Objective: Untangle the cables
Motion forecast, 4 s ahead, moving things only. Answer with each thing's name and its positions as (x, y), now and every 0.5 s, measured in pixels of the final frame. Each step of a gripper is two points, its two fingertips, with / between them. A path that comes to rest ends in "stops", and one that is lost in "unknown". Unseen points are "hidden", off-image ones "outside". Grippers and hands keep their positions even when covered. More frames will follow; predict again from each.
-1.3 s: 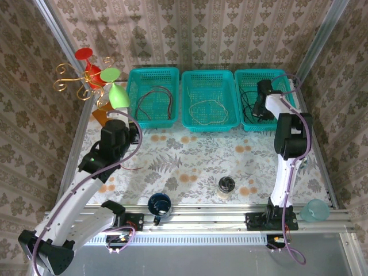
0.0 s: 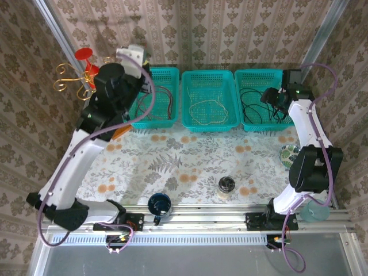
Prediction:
thin red cable: (145, 110) (148, 107) (152, 103) stops
robot's left gripper: (143, 62)/(144, 62) (149, 39)/(150, 39) (161, 81)/(162, 81) (162, 102)/(163, 102) (156, 94)/(169, 94) (139, 82)/(160, 83) (119, 121)/(140, 122) (109, 132)/(131, 132) (112, 134)/(132, 134)
robot's right gripper: (266, 98)/(280, 106) (265, 97)/(279, 105) (264, 98)/(278, 105) (264, 97)/(278, 105) (265, 96)/(279, 104) (260, 107)/(279, 116) (253, 128)/(273, 131) (253, 129)/(273, 132) (250, 127)/(270, 129)

